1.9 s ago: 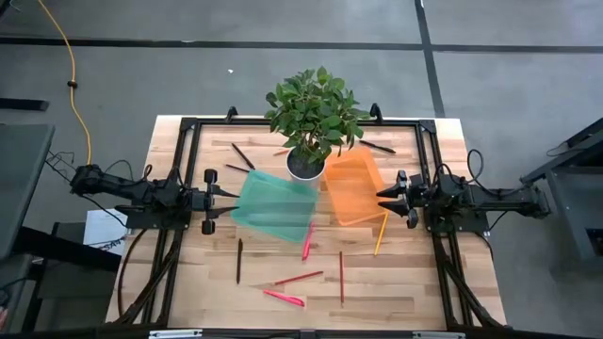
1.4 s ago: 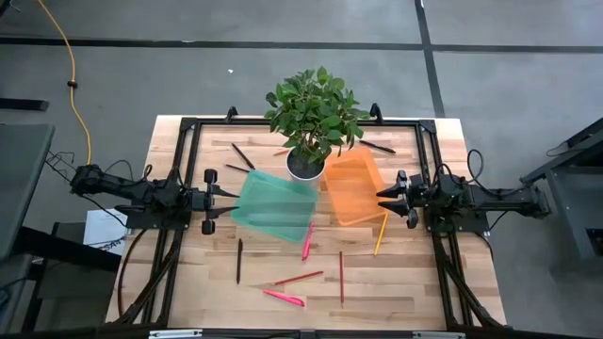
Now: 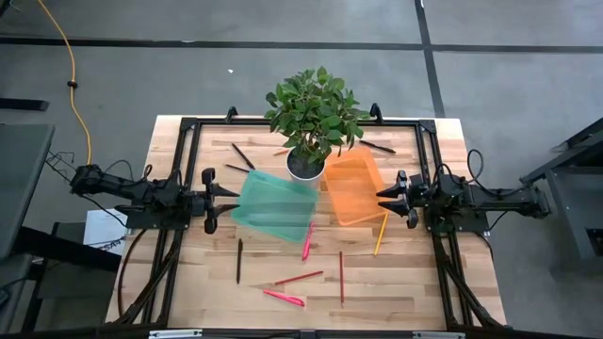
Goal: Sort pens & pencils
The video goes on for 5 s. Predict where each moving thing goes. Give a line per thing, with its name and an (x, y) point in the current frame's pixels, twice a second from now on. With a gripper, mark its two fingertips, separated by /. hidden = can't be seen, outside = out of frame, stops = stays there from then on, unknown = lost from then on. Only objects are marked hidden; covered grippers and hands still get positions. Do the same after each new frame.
robot's left gripper: (240, 198)/(240, 206) (238, 199)/(236, 207) (221, 169)/(218, 174) (212, 157)/(208, 162) (206, 156)/(202, 160) (176, 141)/(172, 150) (205, 137)/(206, 149) (218, 146)/(219, 148) (233, 141)/(234, 146) (232, 141)/(232, 142) (229, 128)/(229, 129)
robot's right gripper: (377, 203)/(375, 196) (391, 181)/(386, 179) (404, 147)/(399, 148) (448, 136)/(440, 131) (397, 128)/(400, 125) (388, 123)/(394, 122) (375, 134)/(382, 133) (359, 138)/(361, 137) (360, 136)/(361, 136) (370, 144)/(370, 144) (370, 139)/(370, 139)

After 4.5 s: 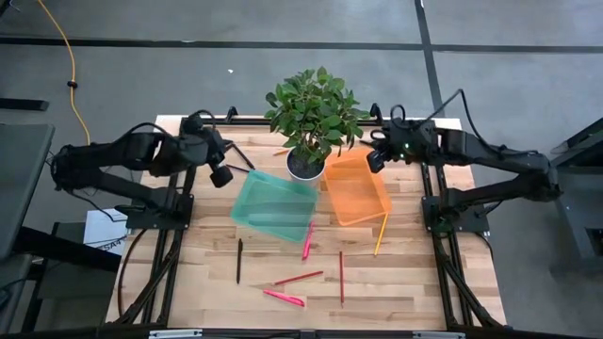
robot's left gripper: (232, 142)/(233, 143) (228, 127)/(228, 129) (234, 141)/(234, 142) (235, 139)/(236, 140) (236, 140)/(236, 141) (236, 141)/(237, 142) (235, 142)/(236, 143) stops
robot's right gripper: (370, 145)/(371, 144) (371, 138)/(371, 138) (369, 143)/(369, 142) (376, 139)/(377, 139) (388, 146)/(388, 146) (387, 147)/(390, 144) (386, 151)/(389, 148) (383, 150)/(385, 146) (384, 151)/(386, 148) stops

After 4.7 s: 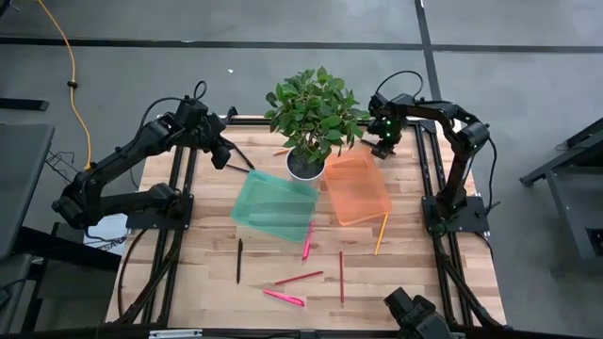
black pen: (378, 147) (378, 145) (377, 141) (376, 136) (374, 131) (366, 143) (356, 159) (352, 167) (351, 170) (351, 173) (349, 177)
robot's right gripper: (385, 154)/(387, 151) (386, 152)/(386, 152) (382, 143)/(382, 143) (384, 145)/(384, 145) (380, 140)/(381, 140) (375, 151)/(375, 151) (368, 168)/(368, 168) (362, 172)/(362, 172) (358, 168)/(358, 168) (363, 177)/(363, 177) (359, 183)/(359, 183)

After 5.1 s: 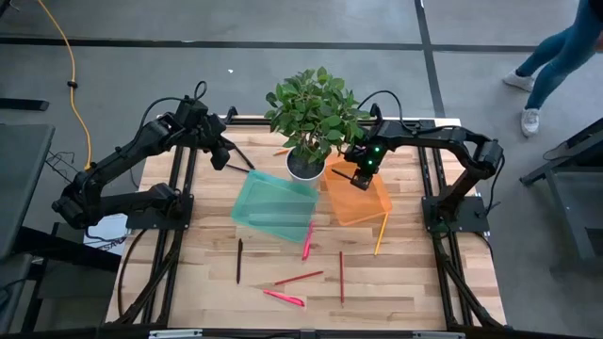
robot's left gripper: (234, 146)/(235, 147) (235, 147)/(235, 148) (237, 149)/(238, 151) (242, 155)/(242, 156) (242, 165)/(242, 166) (237, 186)/(236, 187) (243, 204)/(242, 205) (237, 229)/(237, 230) (239, 260)/(238, 262) (241, 272)/(242, 273) (239, 259)/(240, 260)
robot's right gripper: (358, 184)/(359, 182) (356, 177)/(358, 174) (369, 159)/(371, 156) (372, 173)/(372, 170) (366, 192)/(367, 189) (365, 212)/(365, 208) (349, 217)/(350, 213) (328, 244)/(329, 240) (332, 265)/(333, 261) (340, 264)/(340, 259) (341, 263)/(341, 258)

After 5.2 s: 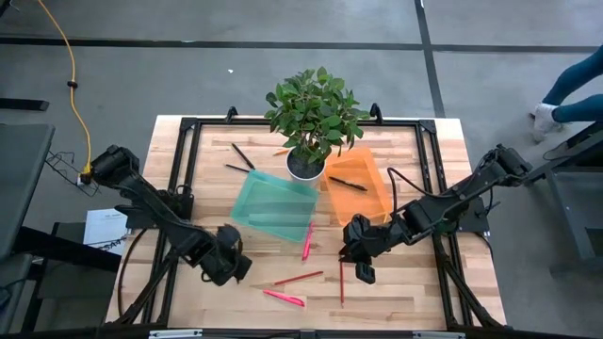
robot's right gripper: (340, 261)/(339, 255) (339, 259)/(339, 253) (334, 242)/(334, 236) (343, 235)/(342, 230) (345, 238)/(344, 233) (345, 237)/(343, 232) stops

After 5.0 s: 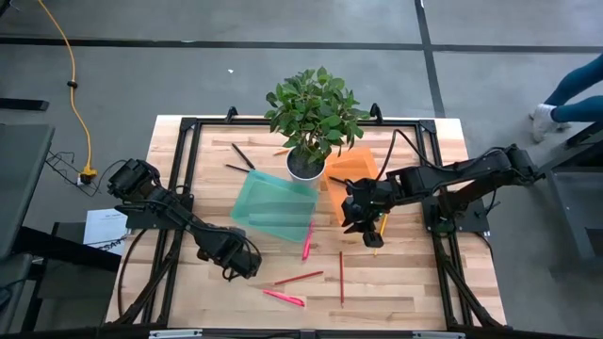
black pen: hidden hidden hidden hidden hidden (256, 245) (275, 228) (304, 211) (317, 204) (321, 203) (323, 203)
robot's left gripper: (231, 263)/(235, 264) (234, 263)/(236, 264) (233, 264)/(237, 266) (234, 264)/(236, 265) (244, 261)/(245, 262) (251, 249)/(252, 249) (274, 224)/(275, 225) (308, 208)/(310, 209) (322, 204)/(322, 205) (328, 198)/(328, 200) (330, 198)/(330, 200)
robot's right gripper: (344, 233)/(343, 227) (344, 232)/(343, 227) (344, 232)/(343, 227) (344, 232)/(343, 227) (344, 232)/(343, 227) (341, 233)/(339, 228) (346, 208)/(344, 203) (343, 198)/(340, 192) (345, 197)/(341, 192) (342, 195)/(338, 188) (338, 194)/(333, 187)

